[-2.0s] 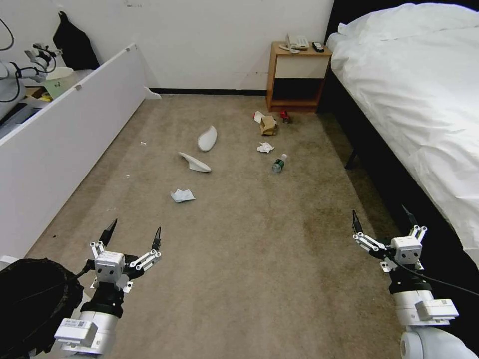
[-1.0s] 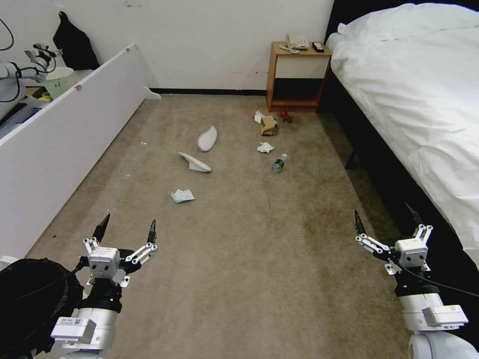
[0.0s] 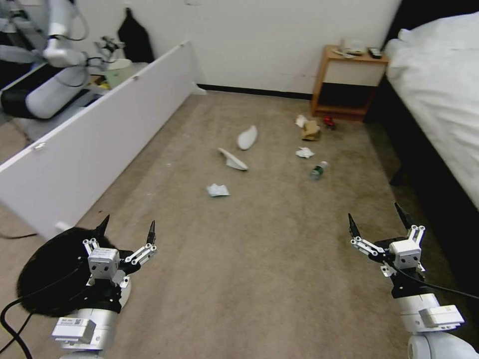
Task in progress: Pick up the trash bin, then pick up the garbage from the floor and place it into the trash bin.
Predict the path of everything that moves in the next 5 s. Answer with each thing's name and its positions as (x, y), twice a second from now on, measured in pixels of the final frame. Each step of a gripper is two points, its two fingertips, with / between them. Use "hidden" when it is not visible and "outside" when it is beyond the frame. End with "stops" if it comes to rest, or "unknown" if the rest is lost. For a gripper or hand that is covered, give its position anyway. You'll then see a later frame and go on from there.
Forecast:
white trash bin with black liner: (74, 273) (129, 245) (179, 228) (179, 244) (179, 260) (179, 275) (177, 285) (175, 296) (175, 298) (175, 298) (172, 295)
crumpled light blue face mask: (218, 191) (263, 191) (311, 200) (318, 211) (325, 223) (332, 234) (335, 241) (338, 247) stops
long white partition board: (107, 132) (171, 118) (237, 114) (241, 120) (245, 127) (249, 133) (248, 137) (247, 141) stops
robot's left gripper: (108, 220)/(154, 225) (106, 220)/(152, 224) (103, 215)/(149, 218) (104, 216)/(149, 218) (105, 214)/(151, 217) (105, 214)/(150, 217) (93, 209)/(139, 212) (96, 236)/(136, 237) (121, 261)/(154, 253) (124, 278)/(156, 266) (111, 285)/(145, 274)
robot's right gripper: (398, 207)/(352, 217) (396, 208)/(350, 218) (393, 209)/(348, 220) (393, 210)/(348, 221) (393, 211)/(348, 221) (393, 210)/(349, 220) (396, 210)/(350, 220) (417, 212)/(367, 222) (432, 219)/(381, 226) (422, 225)/(374, 231) (404, 227)/(361, 232)

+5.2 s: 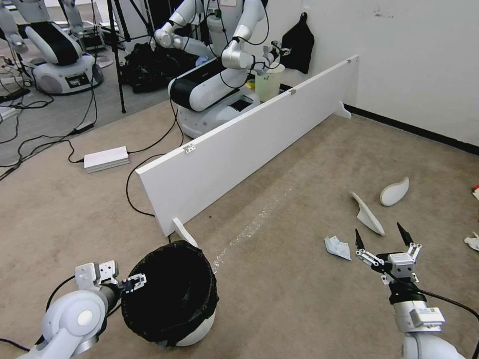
white trash bin with black liner: (171, 294) (175, 297) (174, 293) (175, 287) (182, 285) (185, 280) (184, 273) (184, 270) (188, 262) (207, 250) (218, 229)
robot's left gripper: (112, 288)/(145, 277) (124, 291)/(157, 280) (132, 290)/(155, 283) (139, 288)/(149, 286) (147, 285)/(157, 283) (147, 280)/(156, 279) (147, 274)/(149, 274) (147, 266)/(149, 266) (155, 244)/(156, 244) (169, 233)/(170, 233) (192, 199)/(193, 199)
robot's right gripper: (400, 227)/(358, 232) (400, 227)/(359, 232) (399, 227)/(358, 231) (400, 225)/(358, 230) (400, 224)/(359, 229) (399, 224)/(358, 228) (398, 224)/(356, 228) (398, 223)/(356, 227) (416, 220)/(370, 224) (469, 222)/(410, 223) outside

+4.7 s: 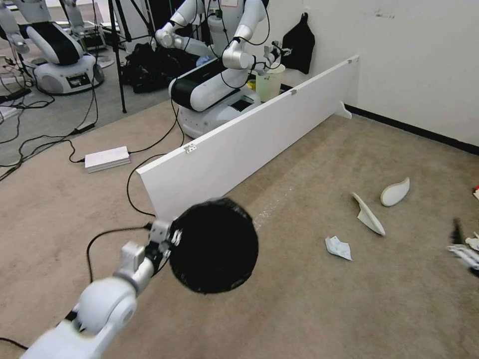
white trash bin with black liner: (214, 245) (221, 218) (208, 230) (206, 234) (210, 233) (209, 228) (202, 227) (198, 226) stops
crumpled light blue face mask: (338, 248) (338, 248) (338, 248) (338, 248) (331, 245) (302, 234) (296, 232) (296, 232) (302, 258) (309, 290) (314, 310)
long white partition board: (247, 141) (247, 141) (247, 141) (247, 141) (237, 141) (193, 146) (184, 147) (184, 147) (177, 170) (168, 198) (162, 216)
robot's left gripper: (182, 223)/(183, 223) (188, 198)/(189, 198) (171, 218)/(172, 218) (169, 220)/(170, 220) (173, 219)/(174, 219) (174, 214)/(174, 214) (165, 217)/(166, 217) (163, 215)/(163, 215) stops
robot's right gripper: outside/(456, 222) outside outside/(446, 230) outside/(431, 232) outside/(433, 234) outside/(434, 234) outside/(417, 234) (471, 228)/(410, 235) (472, 228)/(411, 235) (472, 226)/(410, 233) (465, 227)/(406, 235)

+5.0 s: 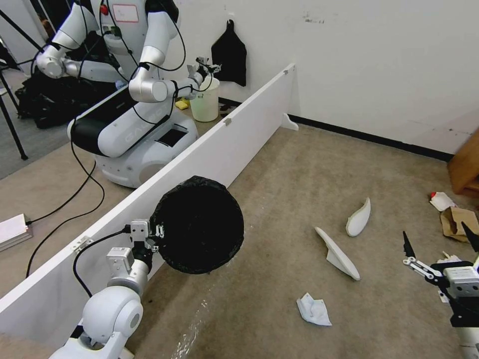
white trash bin with black liner: (198, 225) (198, 227) (196, 232) (189, 231) (182, 230) (175, 230) (167, 231) (162, 231) stops
long white partition board: (162, 216) (162, 216) (161, 216) (159, 214) (156, 211) (154, 209) (140, 195) (136, 192) stops
robot's left gripper: (161, 215)/(161, 215) (162, 217)/(163, 217) (158, 220)/(159, 220) (149, 221)/(150, 221) (145, 223)/(146, 223) (135, 225)/(136, 225) (127, 226)/(127, 226) (124, 227)/(124, 227) stops
robot's right gripper: (465, 227)/(406, 235) (403, 240)/(360, 253) (366, 259)/(330, 269) (359, 293)/(324, 291) (371, 304)/(336, 298) (351, 300)/(319, 296) (341, 305)/(312, 299) (322, 311)/(294, 305) (319, 311)/(292, 306) (322, 313)/(295, 309) (313, 314)/(286, 310)

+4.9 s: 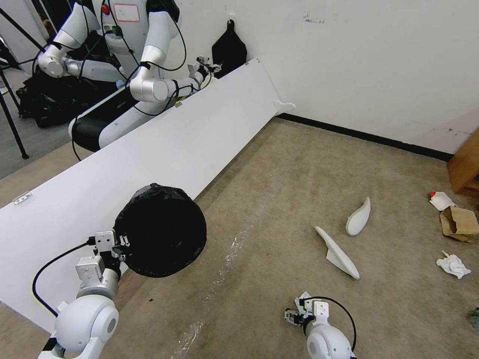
white trash bin with black liner: (161, 230) (160, 230) (160, 230) (176, 236) (199, 244) (244, 246) (284, 247) (297, 247) (290, 246) (291, 245) (295, 246)
crumpled light blue face mask: (311, 310) (304, 308) (298, 306) (311, 287) (332, 256) (338, 212) (335, 186) (322, 194) (312, 208) (304, 217) (301, 223)
long white partition board: (135, 192) (135, 192) (135, 192) (137, 193) (138, 193) (162, 212) (173, 222) (166, 218) (163, 217) stops
robot's left gripper: (123, 228)/(123, 228) (123, 227)/(123, 227) (122, 228)/(122, 228) (130, 228)/(130, 228) (165, 232)/(165, 232) (213, 231)/(213, 231) (251, 230)/(251, 230) (261, 233)/(261, 233) (255, 231)/(255, 231) (258, 230)/(258, 230) (265, 230)/(265, 230)
robot's right gripper: (315, 315)/(288, 311) (306, 313)/(288, 310) (299, 313)/(292, 312) (297, 309)/(296, 309) (334, 263)/(333, 263) (347, 201)/(346, 201) (336, 187)/(336, 187) (327, 198)/(327, 199) (313, 211)/(313, 211) (304, 220)/(304, 220) (300, 228)/(300, 228)

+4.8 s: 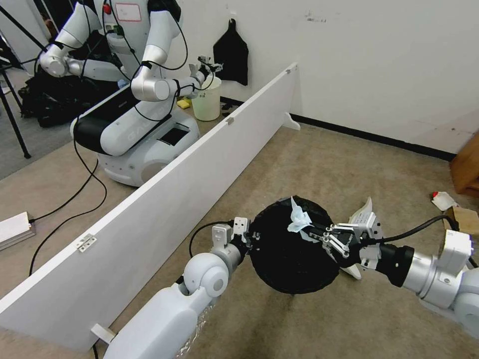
white trash bin with black liner: (294, 245) (295, 247) (296, 249) (293, 251) (291, 253) (286, 255) (278, 258) (268, 262) (257, 266) (260, 270) (262, 271)
crumpled light blue face mask: (302, 221) (300, 226) (298, 230) (293, 271) (289, 273) (284, 274) (276, 275) (266, 278) (257, 280) (259, 285) (259, 286)
robot's left gripper: (262, 230)/(262, 230) (266, 230)/(266, 230) (263, 233)/(263, 233) (259, 235)/(260, 235) (257, 237)/(257, 237) (252, 241)/(252, 241) (244, 242)/(244, 242) (232, 245)/(232, 245) (224, 252)/(224, 252) (228, 256)/(228, 256) (228, 256)/(228, 256)
robot's right gripper: (301, 225)/(301, 225) (300, 231)/(300, 232) (305, 230)/(294, 243) (310, 228)/(292, 253) (310, 228)/(292, 254) (314, 222)/(295, 247) (329, 211)/(307, 233) (347, 208)/(321, 224) (363, 215)/(335, 228) (370, 227)/(340, 236) (374, 239)/(344, 245)

